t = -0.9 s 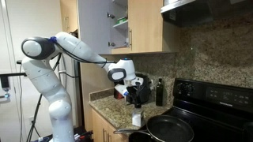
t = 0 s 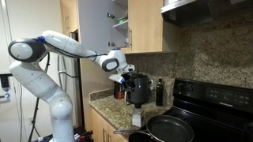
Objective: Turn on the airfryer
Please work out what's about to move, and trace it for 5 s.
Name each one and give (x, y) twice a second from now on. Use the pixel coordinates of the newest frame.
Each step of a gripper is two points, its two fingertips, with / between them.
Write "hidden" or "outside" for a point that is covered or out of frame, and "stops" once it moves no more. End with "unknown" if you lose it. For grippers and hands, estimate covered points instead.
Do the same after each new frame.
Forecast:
gripper: (134, 91)/(126, 88) (127, 84)/(119, 82) (110, 90)/(103, 87) (112, 91)/(105, 89) (115, 88)/(108, 87) (119, 86)/(114, 84) (120, 86)/(114, 84) (120, 87)/(115, 84) (115, 90)/(110, 87) (117, 89)/(112, 86) (120, 88)/(115, 86)

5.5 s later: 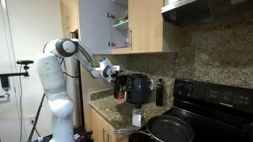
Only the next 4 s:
gripper: (122, 82)/(118, 79) (122, 86)/(118, 83) (124, 87)/(120, 84) (127, 88)/(122, 85) (126, 87)/(122, 84) (127, 86)/(123, 83) (126, 87)/(122, 83) (125, 88)/(121, 84) (117, 87)/(113, 84)

